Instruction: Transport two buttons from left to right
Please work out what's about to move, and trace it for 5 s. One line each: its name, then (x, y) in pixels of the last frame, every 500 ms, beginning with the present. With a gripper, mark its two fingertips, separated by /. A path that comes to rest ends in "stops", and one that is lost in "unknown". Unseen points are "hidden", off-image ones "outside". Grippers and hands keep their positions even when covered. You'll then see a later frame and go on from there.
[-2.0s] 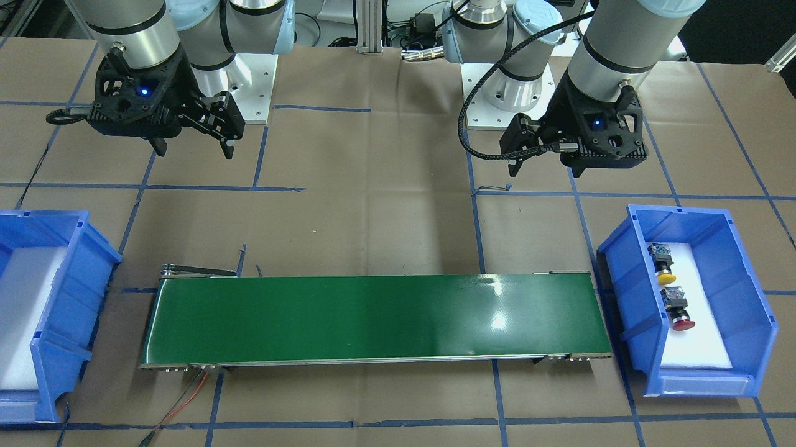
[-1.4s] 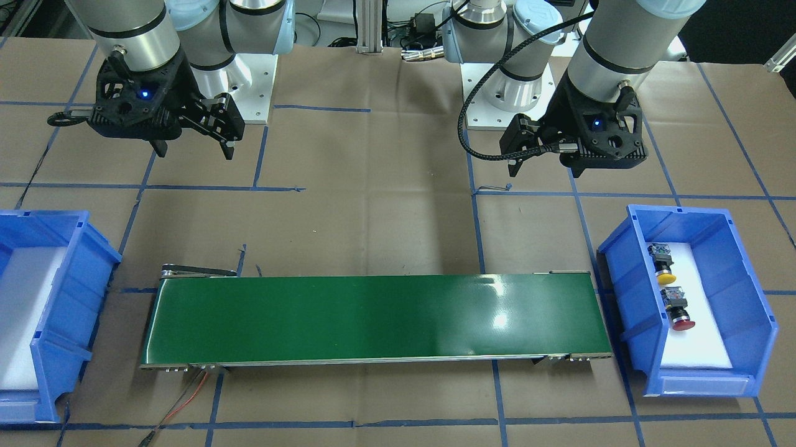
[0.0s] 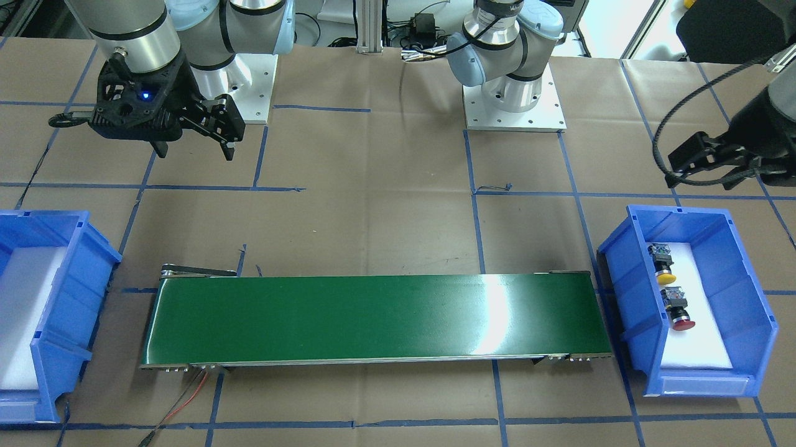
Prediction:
yellow push button: (663, 263) (663, 263) (663, 263) (663, 263) (663, 263) (663, 263) (672, 260) (698, 251) (694, 254) (676, 262) (632, 278)
robot's left gripper: (720, 186)/(668, 185) (752, 193)/(705, 192) (726, 219)/(681, 219) (697, 244)/(655, 244) (684, 261)/(645, 260) (679, 265)/(641, 264) (671, 267)/(650, 267) (690, 263)/(672, 263) (730, 244)/(710, 244) (683, 263)/(661, 263) (609, 271)/(587, 272)

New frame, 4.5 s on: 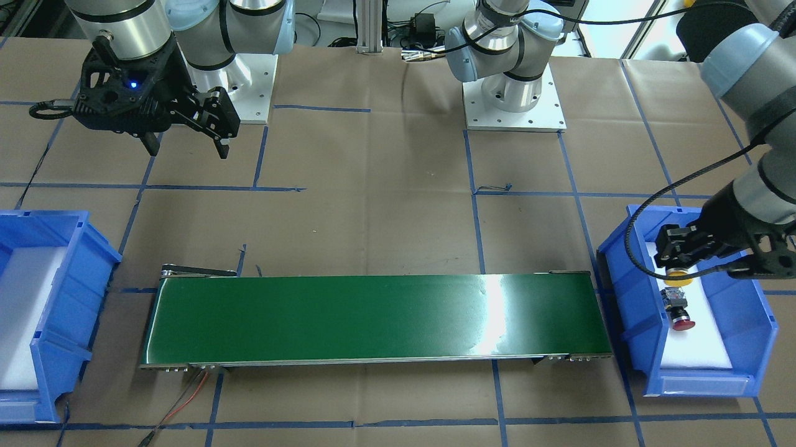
yellow push button: (675, 262) (630, 279) (585, 296) (556, 306) (546, 309) (535, 310) (523, 310) (510, 311) (498, 311) (486, 312) (473, 312)
robot's left gripper: (680, 263)/(657, 263) (607, 272)/(586, 273) (579, 295)/(559, 298) (565, 306)/(546, 309) (591, 306)/(546, 313) (621, 270)/(570, 277) (670, 261)/(616, 265) (731, 259)/(679, 258) (743, 265)/(694, 263) (725, 286)/(678, 284) (712, 303)/(668, 301)

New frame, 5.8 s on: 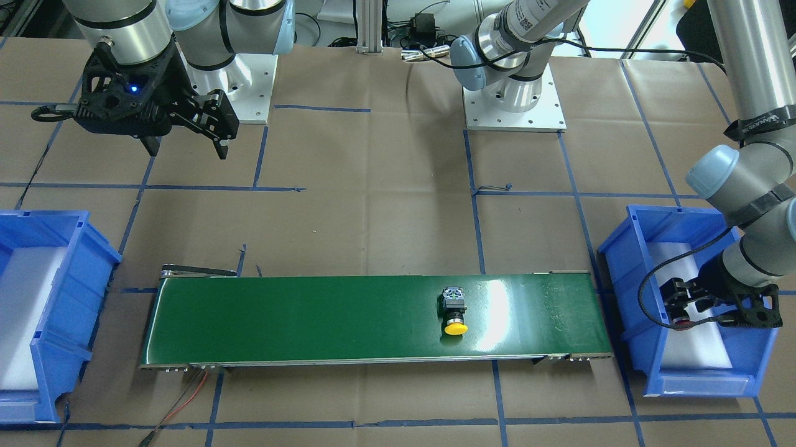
yellow push button: (454, 312) (442, 312) (429, 312) (416, 313) (403, 313) (390, 313) (377, 313) (364, 313) (350, 314) (337, 314) (324, 314)
red push button: (678, 309) (686, 308) (712, 294) (721, 281) (694, 279) (662, 279) (610, 287) (578, 297) (568, 306) (558, 308) (547, 309)
robot's left gripper: (698, 307)/(658, 306) (685, 309)/(667, 308) (707, 300)/(688, 300) (741, 273)/(720, 272) (716, 273)/(692, 270) (658, 278)/(634, 275) (601, 283)/(579, 280) (581, 300)/(560, 297) (572, 304)/(553, 301) (589, 311)/(550, 305) (622, 297)/(567, 289)

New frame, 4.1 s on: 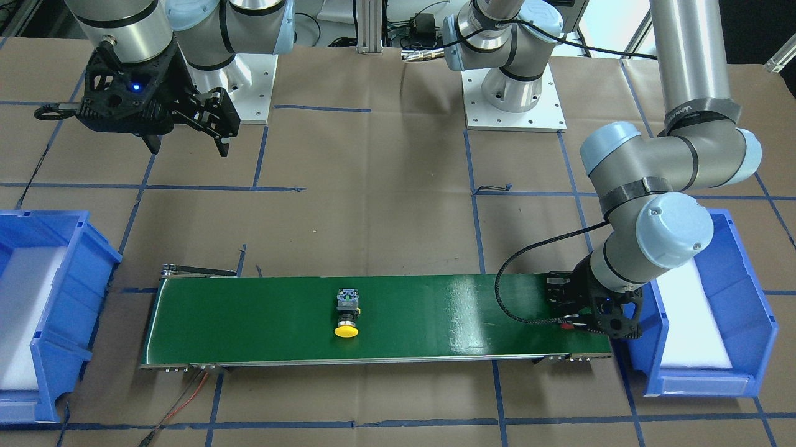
yellow push button: (347, 314) (334, 314) (322, 314) (309, 314) (295, 314) (282, 314) (270, 315) (257, 315) (244, 315) (226, 315) (213, 315)
red push button: (566, 308) (556, 308) (545, 309) (534, 309) (522, 310) (510, 310) (499, 310) (487, 311) (476, 311) (464, 312) (451, 312)
robot's left gripper: (572, 305)/(553, 302) (595, 312)/(550, 305) (625, 287)/(570, 278) (593, 235)/(534, 224) (569, 195)/(512, 185) (571, 188)/(514, 182) stops
robot's right gripper: (223, 152)/(161, 150) (224, 153)/(162, 150) (225, 157)/(163, 154) (227, 197)/(166, 195) (233, 261)/(174, 260) (240, 307)/(184, 305) (263, 307)/(209, 308) (265, 310)/(214, 311) (260, 314)/(209, 314) (249, 316)/(204, 315) (193, 313)/(168, 313)

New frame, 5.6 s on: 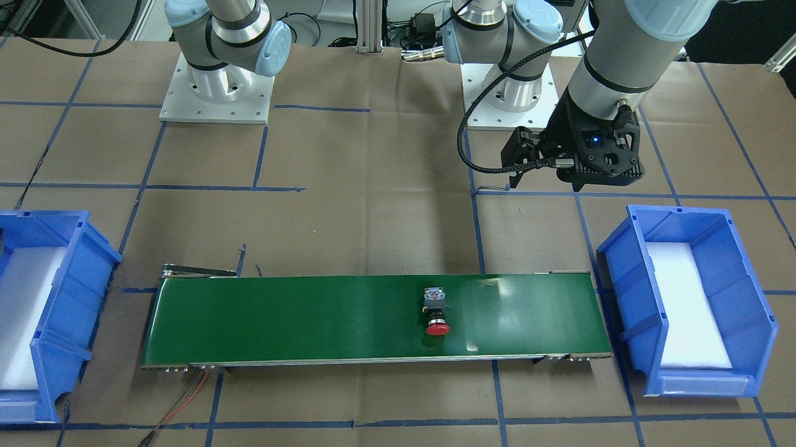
yellow push button: hidden hidden (18, 279) (41, 275) stops
red push button: (435, 312) (423, 312) (411, 313) (398, 313) (385, 313) (372, 314) (359, 314) (345, 314) (332, 314) (319, 314) (305, 315)
robot's right gripper: outside outside (37, 284)/(13, 285) (61, 278)/(39, 280) (65, 277)/(26, 278) (35, 276)/outside (2, 266)/outside (37, 250)/outside (132, 250)/(65, 241) (157, 253)/(93, 242) (194, 261)/(132, 254)

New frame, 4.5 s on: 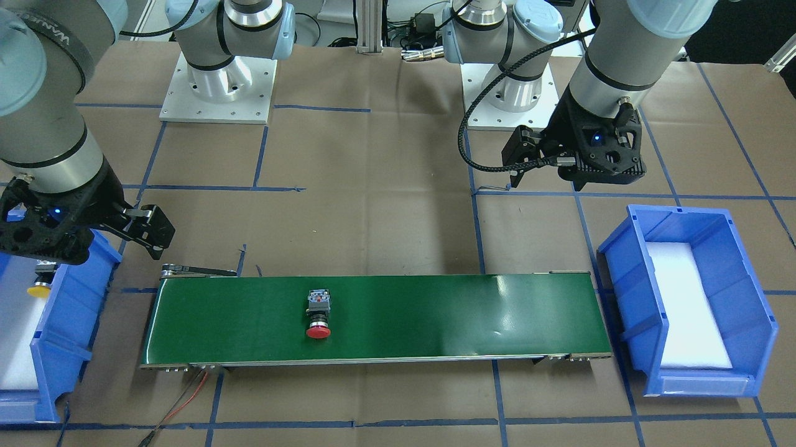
red push button: (318, 314) (305, 315) (291, 315) (278, 315) (264, 315) (249, 315) (233, 314) (216, 313) (205, 313) hidden hidden
robot's right gripper: (158, 253)/(94, 242) (195, 261)/(133, 254) (220, 281)/(161, 276) (235, 302)/(178, 300) (248, 307)/(194, 306) (256, 307)/(204, 306) (258, 311)/(210, 310) (246, 312)/(216, 311) (173, 300)/(148, 299) outside outside

